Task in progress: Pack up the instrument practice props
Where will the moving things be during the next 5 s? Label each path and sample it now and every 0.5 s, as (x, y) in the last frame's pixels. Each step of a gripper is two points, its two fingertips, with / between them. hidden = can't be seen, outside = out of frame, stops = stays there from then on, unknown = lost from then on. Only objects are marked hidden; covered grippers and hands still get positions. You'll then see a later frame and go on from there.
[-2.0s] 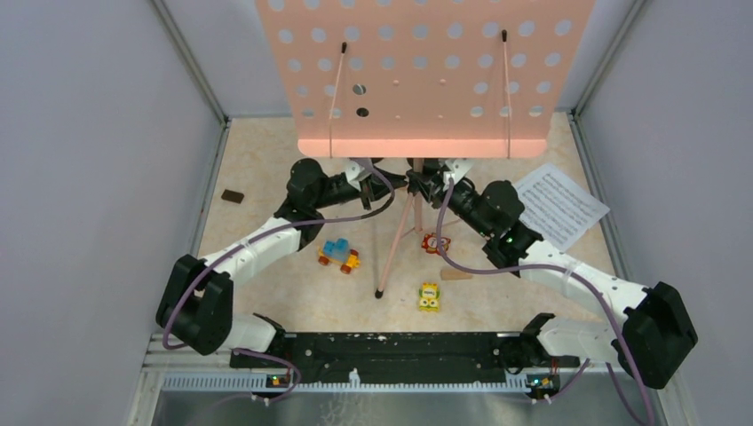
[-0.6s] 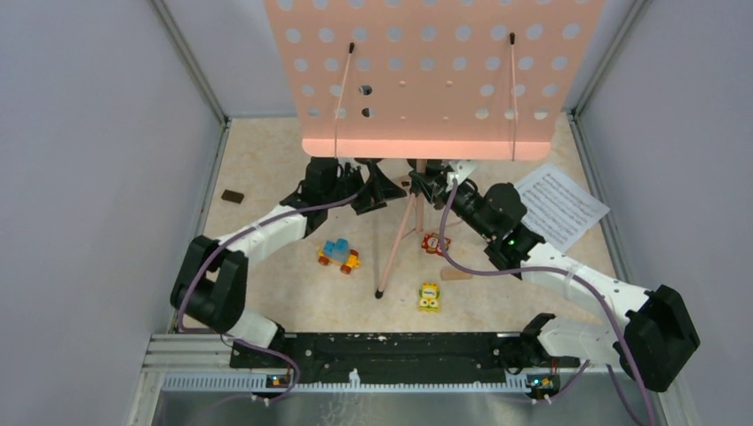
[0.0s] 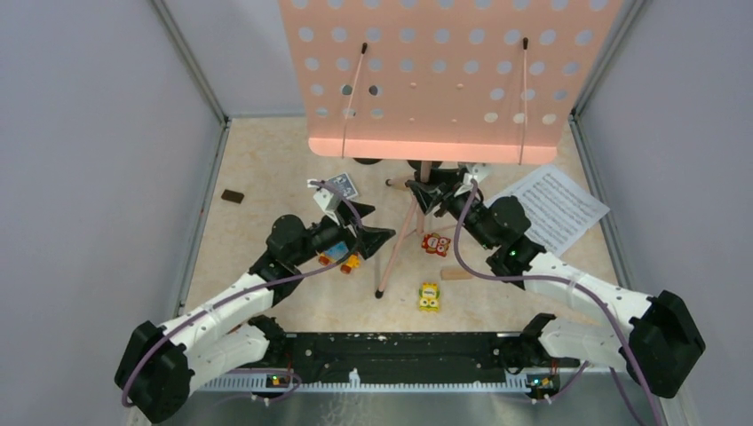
pink perforated music stand: (440, 93) (440, 93) (438, 93) (437, 95) (448, 98) (417, 114) (370, 133) (384, 122) (392, 117) (394, 119) (399, 121)
robot's left gripper: (375, 208)/(394, 230) (405, 226)/(423, 254) (412, 226)/(414, 227) (407, 224)/(410, 227) (418, 213)/(421, 216) (408, 227)/(410, 230) (392, 232)/(395, 235) (398, 226)/(401, 229) (395, 226)/(403, 234) (383, 228)/(399, 242) (373, 229)/(393, 245)
robot's right gripper: (410, 180)/(423, 170) (427, 201)/(443, 187) (444, 193)/(444, 193) (436, 196)/(437, 195) (435, 193)/(436, 192) (419, 209)/(420, 207) (395, 212)/(396, 210) (401, 217)/(413, 207) (394, 221)/(416, 203) (380, 210)/(405, 192) (371, 204)/(398, 185)

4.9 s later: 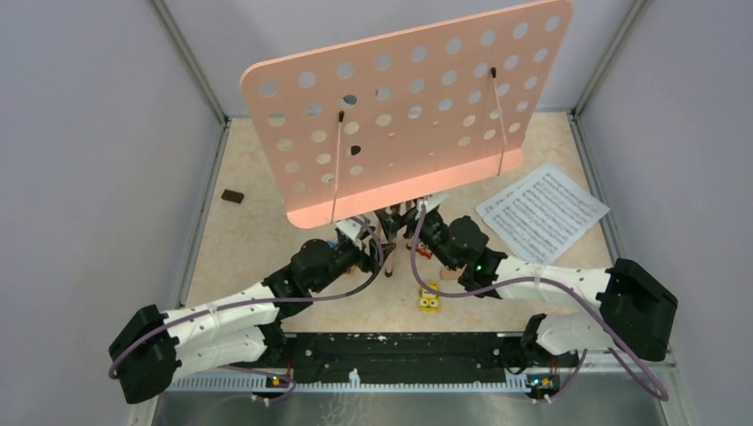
pink perforated music stand: (404, 124) (386, 113) (358, 120) (314, 120) (311, 113) (319, 109) (324, 106) (323, 96) (321, 91) (317, 91) (314, 92)
robot's left gripper: (376, 228)/(395, 244) (364, 230)/(385, 246) (347, 225)/(376, 245) (319, 200)/(352, 222) (320, 184)/(353, 203) (308, 226)/(327, 249) (340, 228)/(353, 256) (347, 224)/(360, 253) (346, 154)/(364, 186) (371, 138)/(387, 169) (352, 139)/(363, 157)
robot's right gripper: (375, 206)/(402, 188) (368, 195)/(382, 186) (360, 200)/(372, 188) (343, 211)/(353, 198) (337, 219)/(346, 206) (343, 213)/(353, 201) (345, 209)/(357, 198) (352, 197)/(364, 187) stops

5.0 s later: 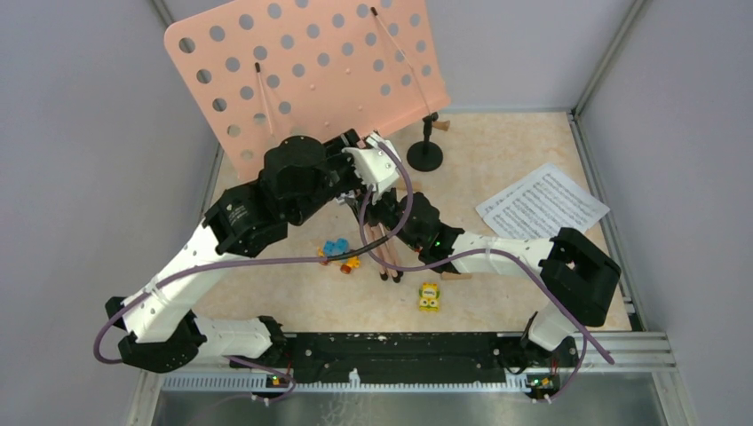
pink perforated music stand: (314, 92) (283, 103) (234, 187) (250, 200) (271, 194) stops
robot's left gripper: (352, 139)/(363, 156) (337, 147)/(337, 147) (290, 206)/(290, 206) (303, 242)/(303, 242) (290, 233)/(317, 226) (279, 221)/(314, 213) (292, 227)/(325, 224) (303, 233)/(335, 232) (320, 241)/(351, 244) (305, 232)/(336, 240) (308, 234)/(339, 242)
robot's right gripper: (348, 195)/(361, 185) (346, 196)/(357, 184) (342, 221)/(344, 206) (343, 224)/(347, 210) (338, 220)/(343, 206) (320, 201)/(332, 174) (388, 204)/(412, 189) (435, 201)/(461, 195) (428, 163)/(452, 156) (410, 137)/(432, 131) (415, 134)/(426, 132)

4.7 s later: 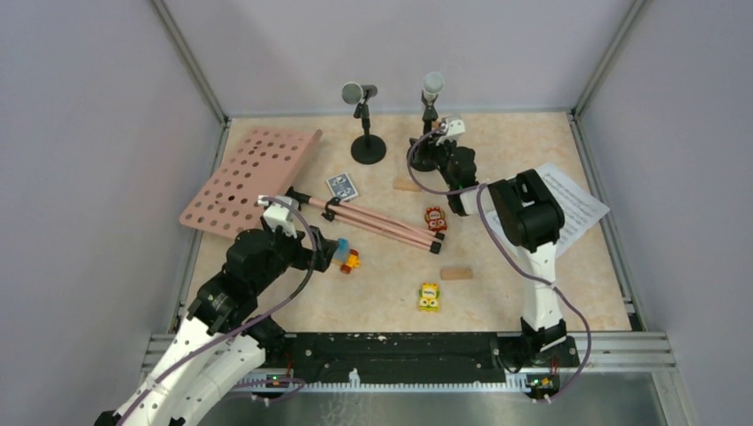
white microphone: (432, 87) (429, 84) (432, 89) (451, 117) (440, 157) (422, 187) (404, 217) (395, 231) stops
black round-base microphone stand: (426, 144) (423, 142) (430, 149) (441, 170) (429, 208) (414, 233) (399, 259) (392, 271) stops
robot's left gripper: (306, 233)/(338, 241) (308, 234)/(339, 242) (308, 234)/(339, 243) (308, 233)/(340, 242) (307, 233)/(339, 242) (303, 230)/(335, 239) (303, 230)/(335, 239) (319, 231)/(347, 248) (350, 222)/(365, 263) (371, 210)/(382, 252) (392, 214)/(404, 252)
robot's right gripper: (412, 138)/(431, 134) (420, 130)/(422, 129) (424, 139)/(428, 138) (447, 139)/(453, 136) (406, 227)/(409, 221) (384, 255)/(387, 250) (383, 264)/(388, 255) (397, 274)/(411, 249) (413, 267)/(429, 239) (401, 268)/(419, 239) (405, 262)/(425, 235)

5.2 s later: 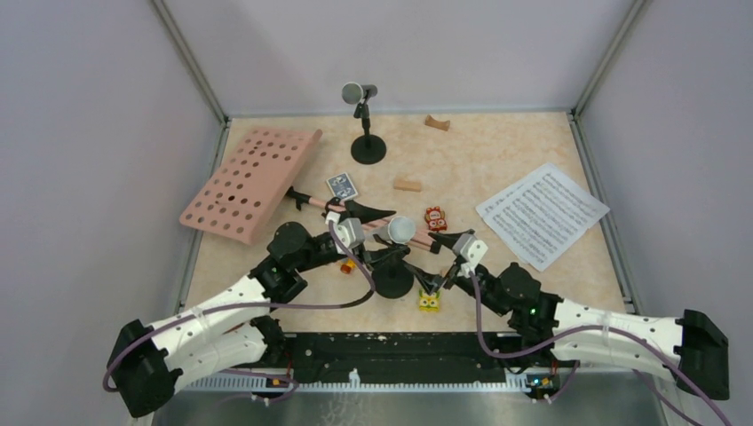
white microphone: (397, 231) (395, 221) (394, 223) (393, 226) (390, 224) (355, 170) (331, 189) (329, 220) (333, 233) (335, 242) (335, 243)
robot's left gripper: (396, 213)/(407, 245) (400, 219)/(404, 231) (399, 220)/(404, 235) (398, 221)/(403, 236) (396, 221)/(401, 236) (361, 160)/(374, 171) (331, 181)/(345, 187) (326, 206)/(340, 210) (335, 220)/(348, 225) (337, 223)/(349, 229) (338, 226)/(350, 231)
robot's right gripper: (407, 261)/(428, 234) (406, 262)/(427, 234) (394, 261)/(414, 232) (384, 259)/(401, 234) (392, 253)/(397, 245) (397, 251)/(402, 243) (397, 255)/(408, 241) (393, 253)/(413, 230) (384, 251)/(405, 231) (392, 247)/(401, 237) (396, 241)/(398, 239)

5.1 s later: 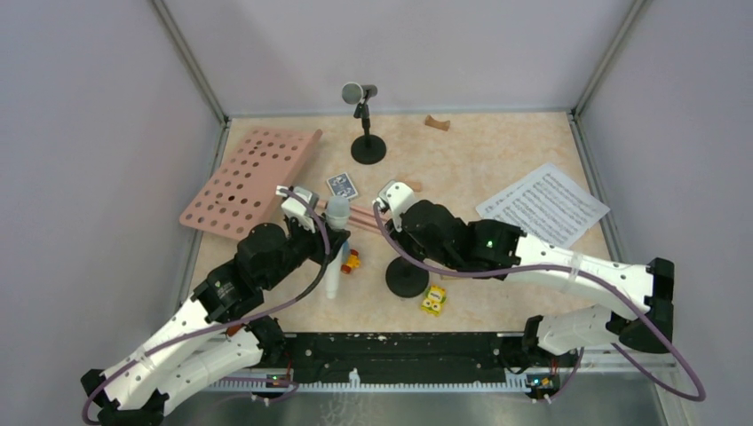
white microphone: (335, 244) (338, 245) (347, 248) (354, 251) (378, 254) (459, 251) (502, 256) (492, 253) (485, 254) stops
black round-base microphone stand: (407, 267) (450, 181) (481, 145) (493, 135) stops
robot's left gripper: (337, 226)/(349, 231) (339, 226)/(351, 231) (350, 230)/(361, 237) (354, 230)/(366, 236) (375, 236)/(386, 240) (468, 232)/(479, 234) (499, 243)/(511, 243) (478, 239)/(497, 236) (458, 234)/(487, 232) (456, 214)/(487, 217) (401, 193)/(435, 196)
robot's right gripper: (397, 239)/(400, 236) (454, 149)/(458, 148) (489, 112)/(493, 112) (490, 96)/(511, 97) (496, 108)/(526, 115) (520, 149)/(550, 157) (521, 177)/(551, 184) (519, 184)/(548, 190) (515, 191)/(544, 197) (508, 202)/(535, 209) (497, 215)/(522, 221)

